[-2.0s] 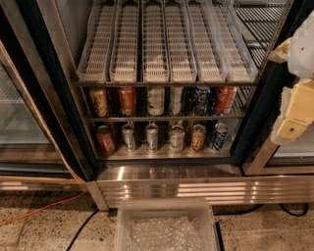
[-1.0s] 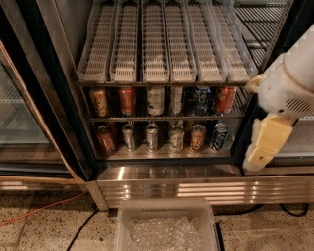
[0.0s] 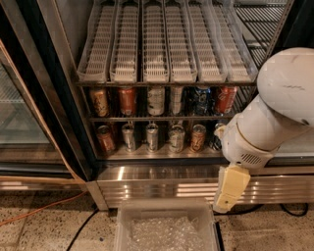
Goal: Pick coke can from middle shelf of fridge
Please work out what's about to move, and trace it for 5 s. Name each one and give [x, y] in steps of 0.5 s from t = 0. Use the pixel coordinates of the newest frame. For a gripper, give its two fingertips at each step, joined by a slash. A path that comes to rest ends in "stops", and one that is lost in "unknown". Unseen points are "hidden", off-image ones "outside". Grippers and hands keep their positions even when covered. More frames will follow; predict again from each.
robot gripper with yellow fingers: [216, 211]/[215, 132] [197, 215]/[201, 140] [177, 216]/[185, 146] [170, 217]/[178, 150] [159, 212]/[170, 151] [146, 205]/[163, 150] [137, 201]/[156, 150] [133, 199]/[153, 148] [125, 194]/[148, 143] [115, 187]/[142, 137] [111, 185]/[139, 134]

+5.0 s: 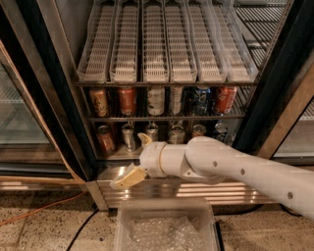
robot gripper with yellow fingers: [111, 185]/[139, 134] [103, 183]/[138, 135] [91, 181]/[133, 139] [92, 170]/[140, 135] [96, 159]/[148, 130] [103, 150]/[156, 125] [110, 140]/[165, 120] [108, 137]/[162, 117] [104, 133]/[158, 115] [99, 130]/[153, 111] [99, 128]/[150, 109]

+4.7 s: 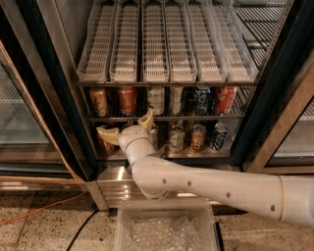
robot gripper with yellow fingers: [98, 129]/[152, 110] [99, 127]/[149, 109] [101, 125]/[147, 109] [104, 123]/[143, 109] [104, 123]/[142, 109] [103, 119]/[139, 107] [102, 115]/[136, 104] [102, 112]/[134, 102] [104, 110]/[135, 101] [106, 108]/[137, 100] [108, 105]/[140, 98]

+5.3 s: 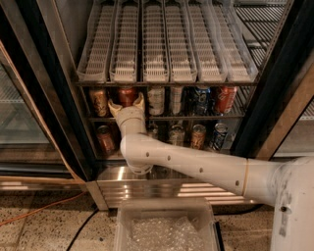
red coke can: [128, 100] [128, 100] [128, 100] [127, 100] [127, 100] [128, 101] [128, 103] [127, 104] [130, 106] [138, 113] [152, 117]
robot gripper with yellow fingers: [110, 100]/[141, 93] [112, 99]/[141, 92] [115, 97]/[139, 93] [115, 97]/[138, 92] [115, 97]/[138, 92] [116, 97]/[139, 93] [115, 97]/[138, 92] [115, 97]/[138, 93] [116, 101]/[140, 97] [124, 110]/[148, 104] [136, 115]/[162, 108]

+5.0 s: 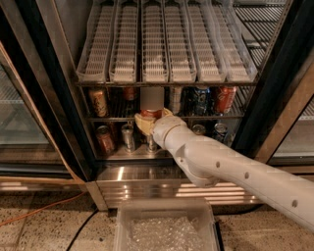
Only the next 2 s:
red coke can: [152, 117] [148, 119] [144, 121] [150, 123] [161, 127]
robot gripper with yellow fingers: [136, 115]/[162, 108] [132, 118]/[158, 110] [129, 120]/[154, 111] [136, 122]/[161, 111] [148, 128]/[173, 116]

